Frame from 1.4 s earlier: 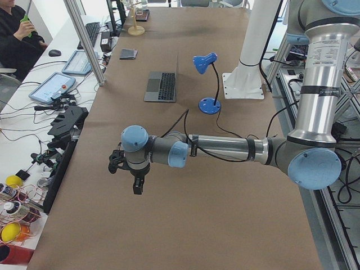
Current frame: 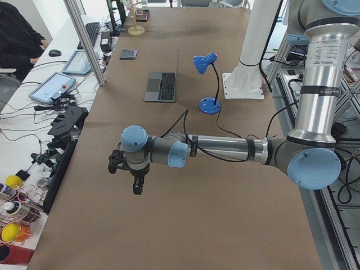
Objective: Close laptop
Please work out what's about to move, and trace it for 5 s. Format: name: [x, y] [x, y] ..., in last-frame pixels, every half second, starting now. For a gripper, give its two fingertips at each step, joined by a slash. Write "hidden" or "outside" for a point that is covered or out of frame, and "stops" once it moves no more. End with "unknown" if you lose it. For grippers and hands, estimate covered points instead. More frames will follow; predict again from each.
robot's left gripper: [140, 190]/[144, 171] [140, 190]/[144, 171] [134, 182]/[139, 163] [132, 154]/[135, 137] [150, 129]/[152, 114] [167, 110]/[167, 96] [177, 102]/[176, 88] [185, 95]/[183, 82] [190, 91]/[188, 79] [189, 81]/[189, 80] [185, 79]/[185, 79]
robot's right gripper: [173, 8]/[172, 4] [173, 8]/[172, 4] [170, 7]/[169, 3] [165, 11]/[164, 8] [169, 19]/[168, 18] [180, 28]/[179, 25] [186, 39]/[186, 37] [192, 50]/[192, 47] [194, 56]/[195, 53] [194, 58]/[194, 58] [189, 60]/[189, 60]

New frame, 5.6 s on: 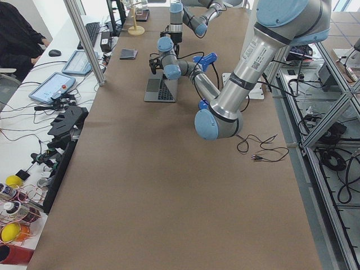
robot's left gripper: [169, 78]/[169, 78] [163, 83]/[163, 83] [156, 92]/[156, 92] [155, 94]/[155, 94] [153, 91]/[153, 91] [151, 83]/[151, 83] [150, 84]/[149, 78] [145, 97]/[144, 84] [138, 129]/[141, 116] [137, 170]/[141, 154] [143, 192]/[146, 172]
robot's right gripper: [176, 63]/[176, 63] [163, 70]/[163, 70] [158, 76]/[158, 76] [156, 76]/[156, 76] [153, 72]/[153, 72] [150, 65]/[151, 64] [147, 47]/[151, 44] [153, 25]/[155, 20] [161, 14]/[160, 9] [167, 10]/[167, 5] [172, 7]/[172, 3]

